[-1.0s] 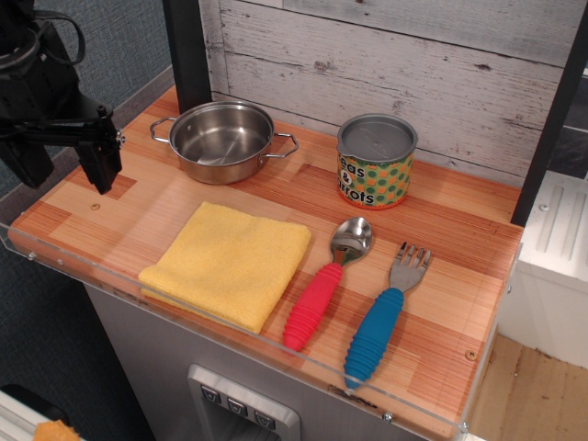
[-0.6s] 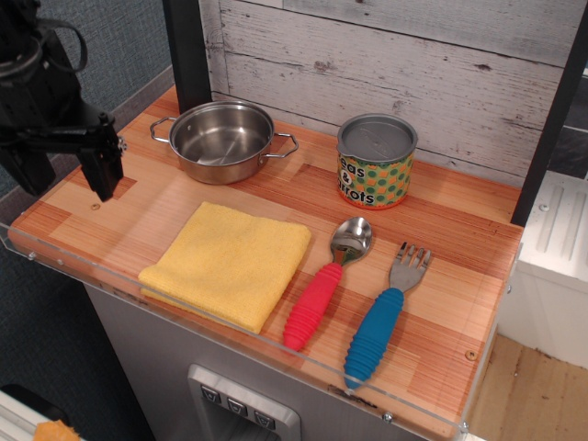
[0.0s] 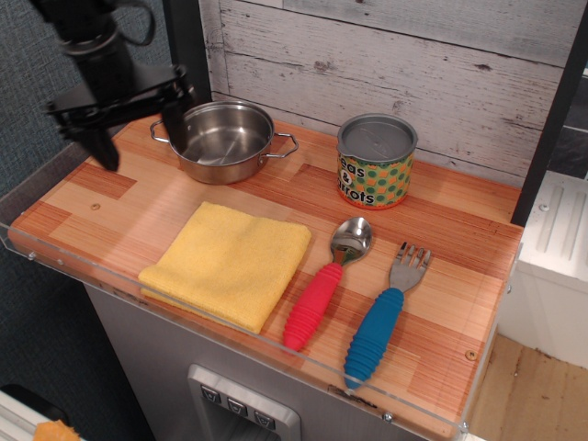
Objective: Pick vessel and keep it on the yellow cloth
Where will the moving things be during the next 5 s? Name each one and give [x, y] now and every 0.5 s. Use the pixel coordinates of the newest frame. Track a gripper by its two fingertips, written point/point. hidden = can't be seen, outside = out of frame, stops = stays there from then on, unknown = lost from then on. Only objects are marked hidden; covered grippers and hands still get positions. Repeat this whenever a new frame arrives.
steel pot: [222, 142] [222, 142] [222, 142] [224, 142] [233, 153] [221, 150] [210, 145] [206, 180] [212, 216] [223, 229] [226, 244]
black robot gripper: [113, 170]/[181, 152] [157, 162]/[214, 132] [177, 179]/[230, 152] [184, 185]/[215, 163] [187, 188]/[201, 180] [170, 181]/[184, 175] [152, 171]/[167, 167] [144, 203]/[160, 202] [147, 235]/[164, 237] [158, 245]/[175, 247] [161, 257]/[178, 260]

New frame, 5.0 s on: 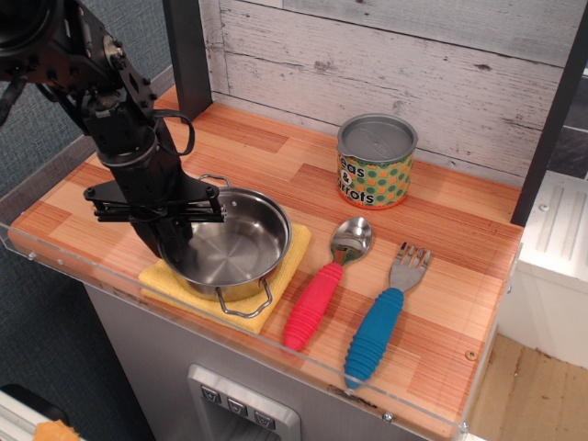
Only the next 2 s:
black robot gripper: [161, 257]/[178, 260] [160, 259]/[185, 262] [141, 234]/[207, 235] [151, 188]/[221, 193] [182, 138]/[252, 147]

